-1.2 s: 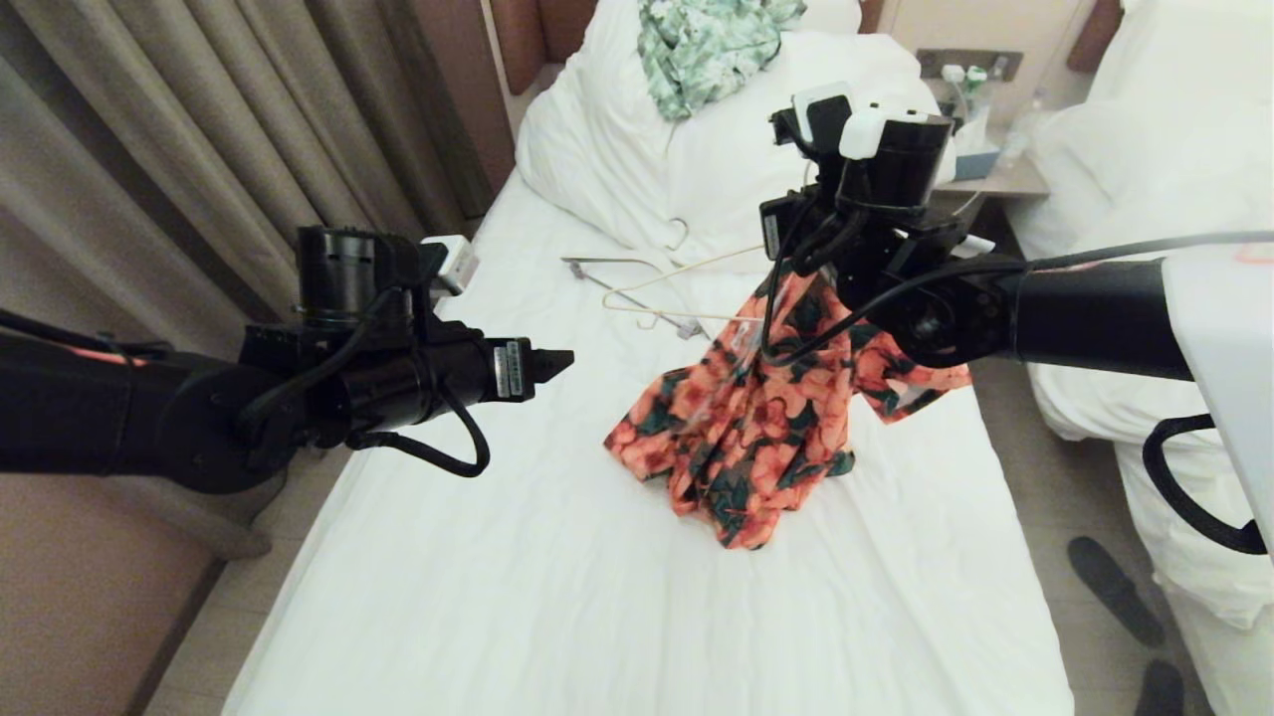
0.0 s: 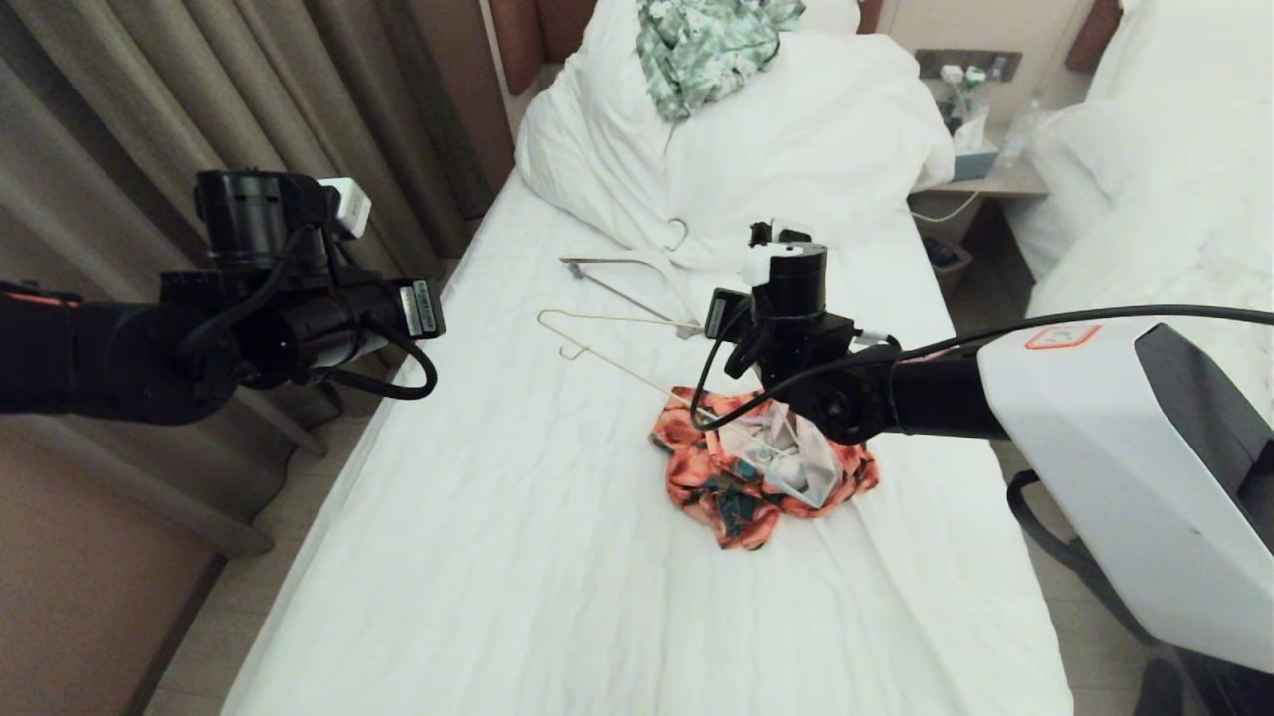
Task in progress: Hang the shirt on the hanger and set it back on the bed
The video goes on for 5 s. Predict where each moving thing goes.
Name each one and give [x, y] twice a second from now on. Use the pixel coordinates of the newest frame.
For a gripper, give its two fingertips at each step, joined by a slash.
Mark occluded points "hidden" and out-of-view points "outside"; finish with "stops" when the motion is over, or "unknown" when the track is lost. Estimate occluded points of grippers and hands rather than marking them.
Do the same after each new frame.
thin beige wire hanger: [697, 360] [742, 445] [762, 482] stops
robot's left gripper: [422, 303]/[423, 303] [417, 295]/[419, 295] [406, 283]/[408, 282] [400, 280]/[401, 280] [386, 325]/[388, 325] [209, 381]/[211, 381] outside outside outside outside outside
robot's right gripper: [738, 301]/[741, 301] [769, 387]/[771, 386] [765, 404]/[777, 401] [759, 437]/[805, 423] [834, 453]/[835, 453] [972, 416]/[974, 416] outside outside outside outside outside

